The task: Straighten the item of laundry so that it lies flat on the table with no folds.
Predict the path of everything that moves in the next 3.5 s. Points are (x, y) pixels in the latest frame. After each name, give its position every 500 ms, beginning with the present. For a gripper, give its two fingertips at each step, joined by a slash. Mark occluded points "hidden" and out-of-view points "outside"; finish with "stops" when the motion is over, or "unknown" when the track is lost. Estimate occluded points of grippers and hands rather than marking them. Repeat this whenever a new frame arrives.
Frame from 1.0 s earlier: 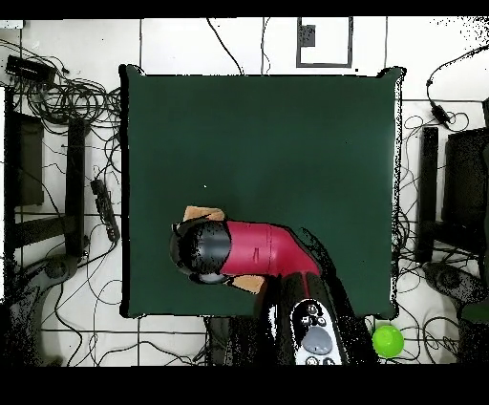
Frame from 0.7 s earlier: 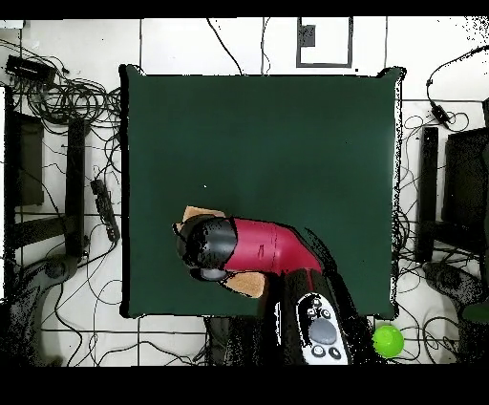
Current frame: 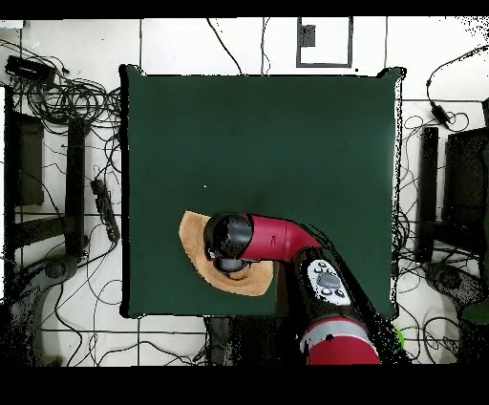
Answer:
orange towel: (227, 251) (230, 251) (237, 249) (243, 247) stops
gripper: (227, 253)/(227, 253) (235, 247)/(235, 247) (250, 238)/(250, 238) (256, 233)/(257, 233) (260, 231)/(261, 231) (259, 230)/(260, 230) (254, 230)/(268, 228) (254, 230)/(268, 228)

